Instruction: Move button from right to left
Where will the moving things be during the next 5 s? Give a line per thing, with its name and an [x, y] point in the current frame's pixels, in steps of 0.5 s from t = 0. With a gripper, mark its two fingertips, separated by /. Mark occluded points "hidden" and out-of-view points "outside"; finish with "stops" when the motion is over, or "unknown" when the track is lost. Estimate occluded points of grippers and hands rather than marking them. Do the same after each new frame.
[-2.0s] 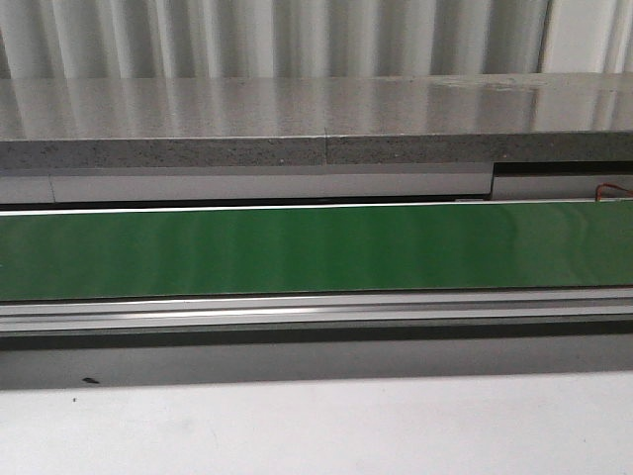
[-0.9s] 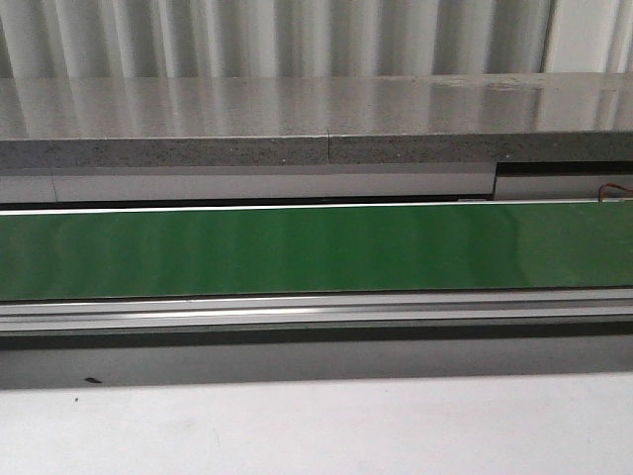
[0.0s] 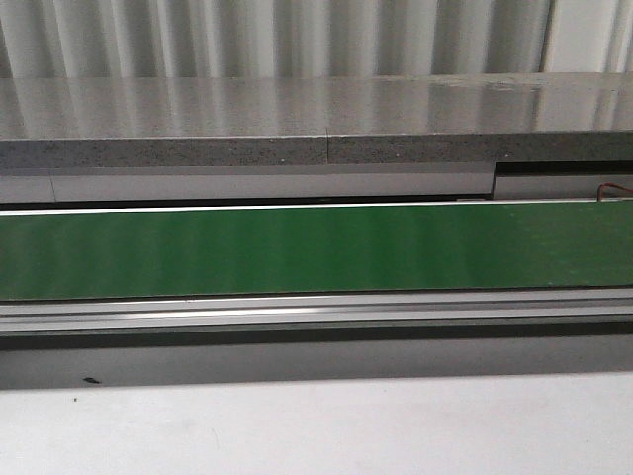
yellow push button with blue base: hidden hidden hidden hidden hidden hidden hidden hidden hidden [627, 208] [609, 216]

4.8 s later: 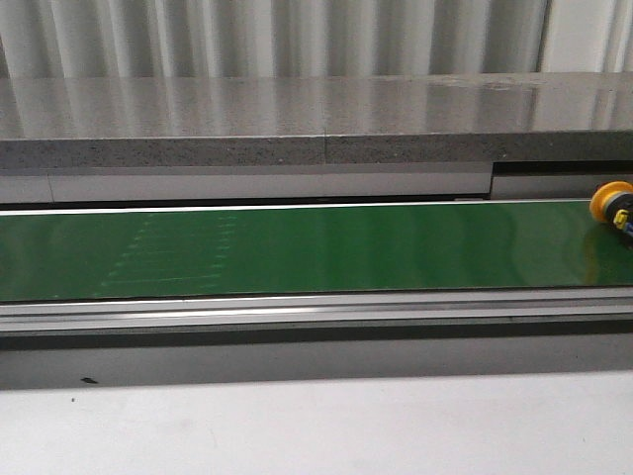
yellow push button with blue base: [620, 213] [593, 221] [555, 225] [510, 226] [466, 227] [422, 229] [375, 231] [328, 232] [283, 233] [238, 235] [201, 235]
robot's left gripper: outside outside outside outside outside outside outside outside/[55, 130] [145, 210]/[229, 183] [198, 254]/[284, 228] [157, 268]/[241, 260]

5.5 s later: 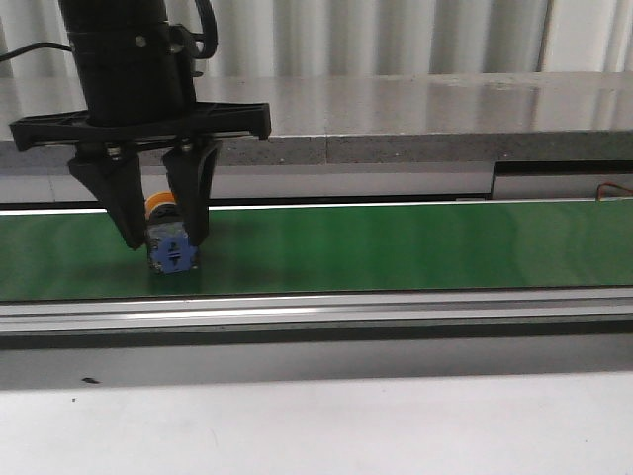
yellow push button with blue base: [169, 235] [131, 173] [104, 129] hidden hidden hidden hidden hidden hidden hidden hidden
robot's left gripper: [149, 269]/[196, 267] [141, 227]/[185, 227] [39, 146]/[78, 147] outside outside outside outside outside outside outside outside

